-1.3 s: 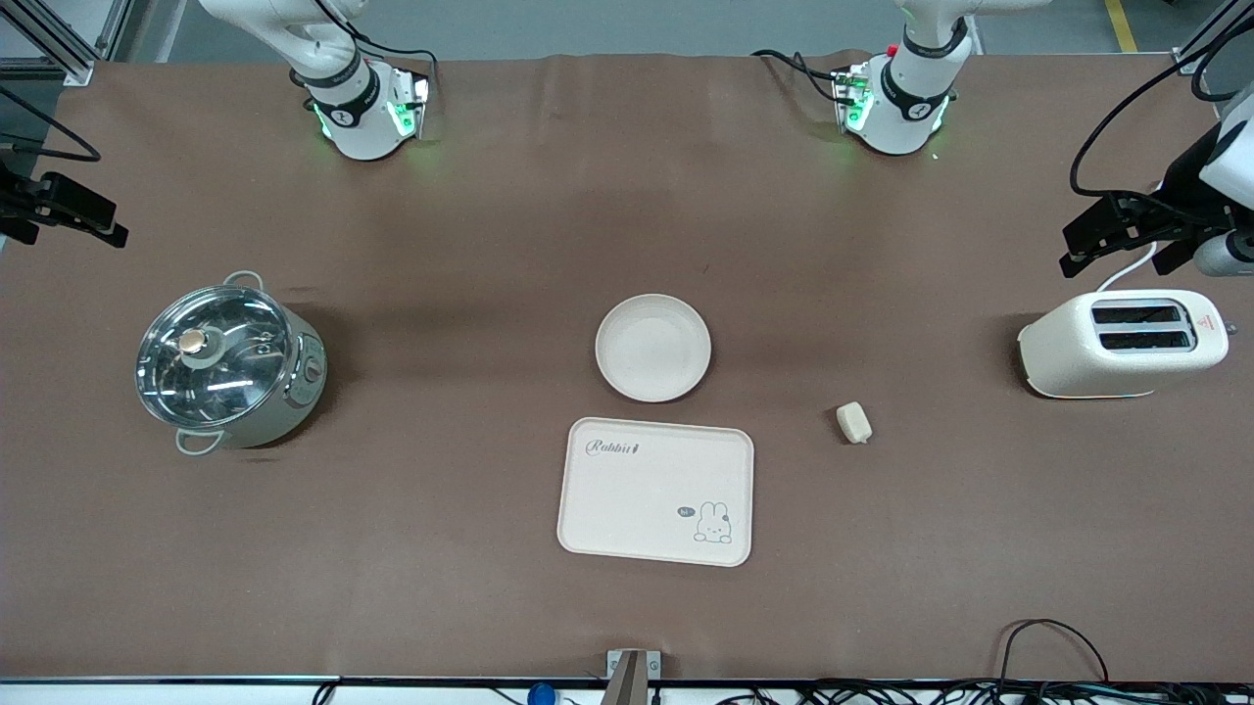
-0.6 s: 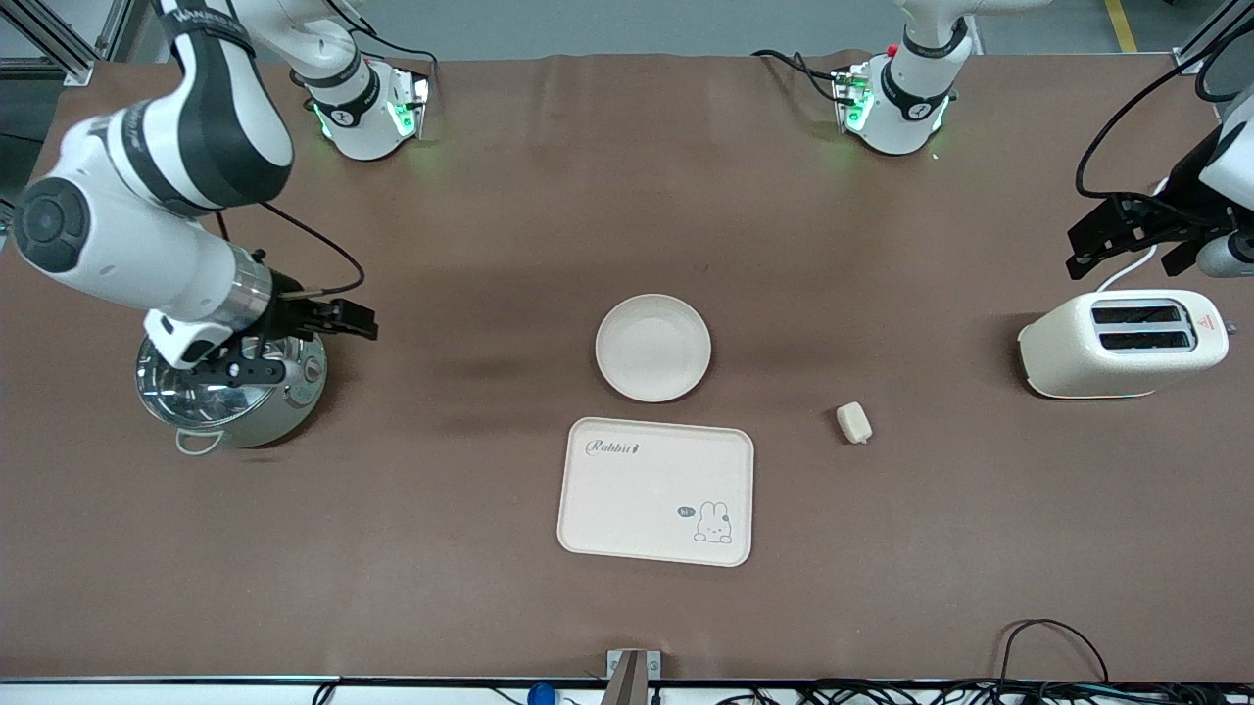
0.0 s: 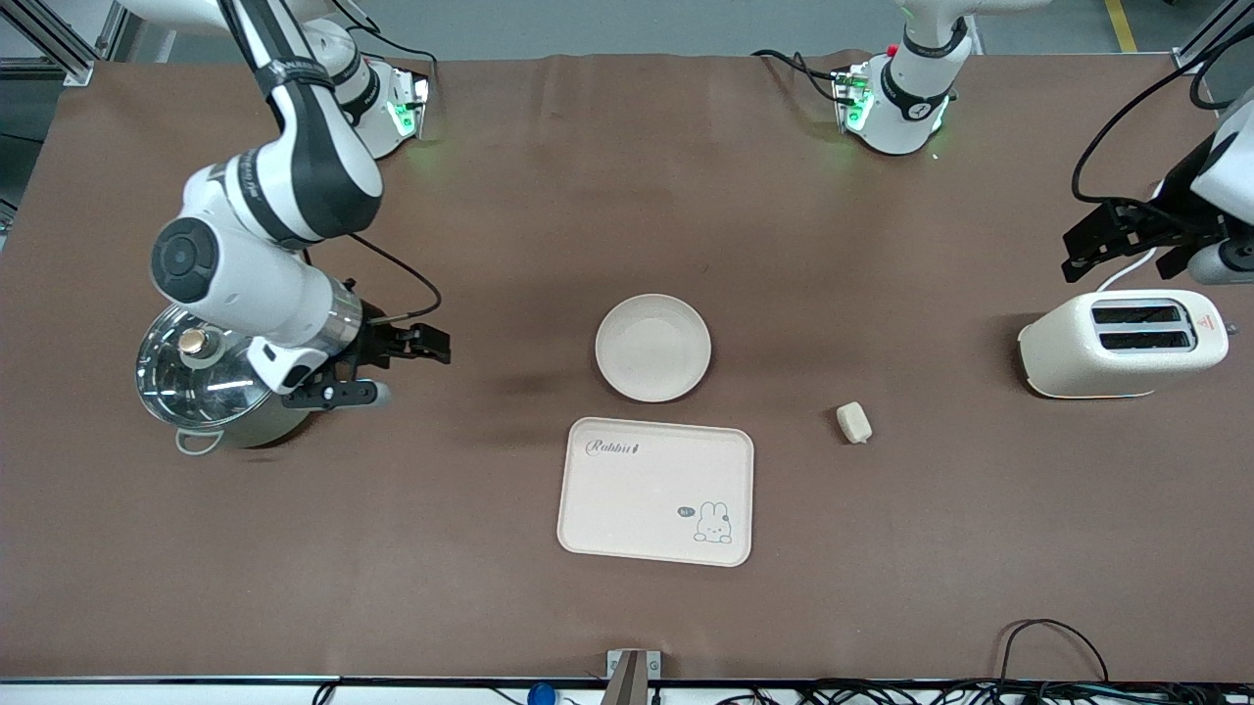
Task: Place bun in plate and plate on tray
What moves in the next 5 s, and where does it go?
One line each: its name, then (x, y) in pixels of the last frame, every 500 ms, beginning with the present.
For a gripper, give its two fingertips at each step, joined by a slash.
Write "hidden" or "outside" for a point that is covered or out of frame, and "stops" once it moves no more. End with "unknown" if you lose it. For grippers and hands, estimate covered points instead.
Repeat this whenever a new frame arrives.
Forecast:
small white bun: (854, 421) (854, 421) (854, 421) (842, 419) (823, 415) (743, 387) (665, 361) (664, 364) (669, 373) (684, 395) (691, 428)
round cream plate: (652, 347) (652, 347) (652, 347) (652, 347) (652, 347) (652, 347) (652, 347) (653, 349) (658, 358) (669, 378) (668, 411)
robot's left gripper: (1070, 276)/(1157, 272) (929, 374)/(993, 376) (855, 435)/(908, 437) (837, 436)/(882, 435) (840, 433)/(852, 433) (723, 392)/(735, 389) (654, 363)/(683, 354) (708, 387)/(761, 378) (879, 384)/(948, 387) (1004, 268)/(1091, 268) (1028, 281)/(1114, 280)
robot's right gripper: (387, 362)/(444, 358) (443, 364)/(497, 357) (460, 360)/(513, 353) (473, 352)/(526, 346) (471, 347)/(523, 342) (495, 339)/(545, 333) (551, 333)/(599, 331) (577, 352)/(609, 352) (602, 364)/(607, 364) (613, 362)/(616, 362) (618, 416)/(621, 417)

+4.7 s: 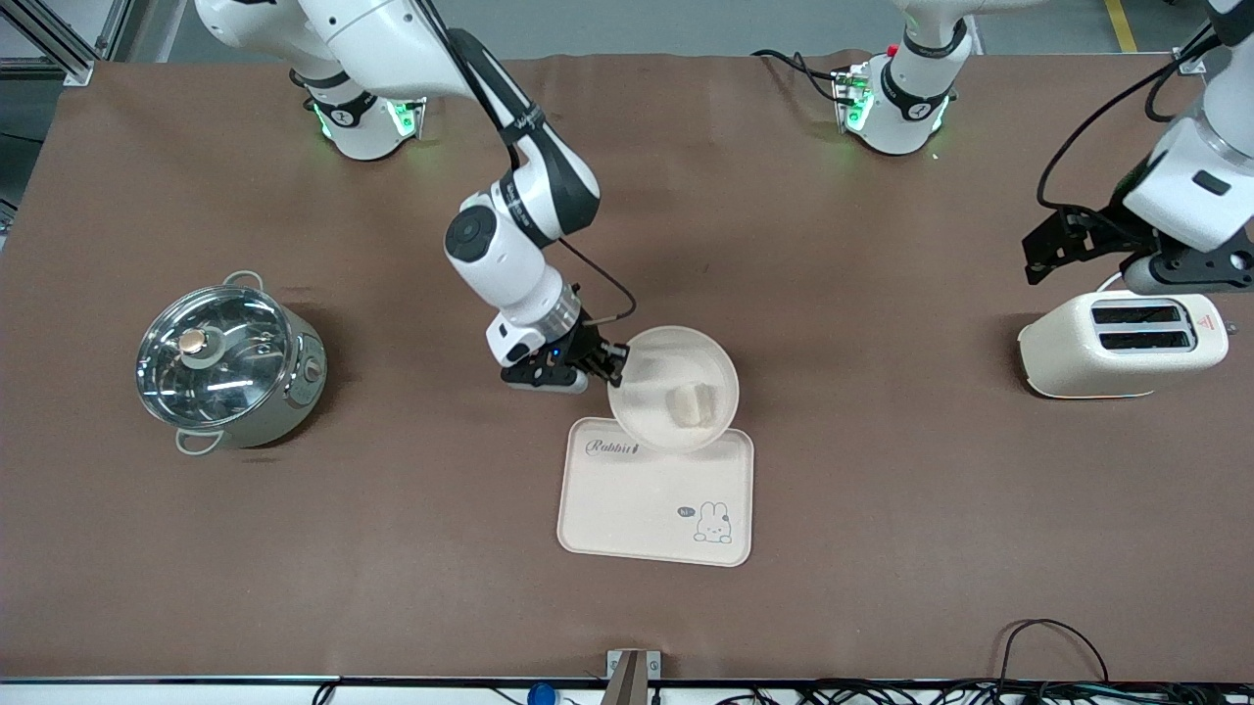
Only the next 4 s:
small white bun: (692, 405) (690, 448) (688, 491) stops
round cream plate: (674, 388) (662, 433) (651, 479) stops
robot's left gripper: (1030, 276)/(1117, 273) (1033, 276)/(1121, 277) (1044, 277)/(1132, 278) (1061, 289)/(1149, 288) stops
robot's right gripper: (614, 382)/(617, 382) (612, 445)/(614, 445) (591, 471)/(594, 472) (591, 474)/(602, 477) (572, 459)/(613, 472) (430, 420)/(483, 423) (192, 333)/(259, 326) (30, 270)/(108, 268) (3, 258)/(88, 255)

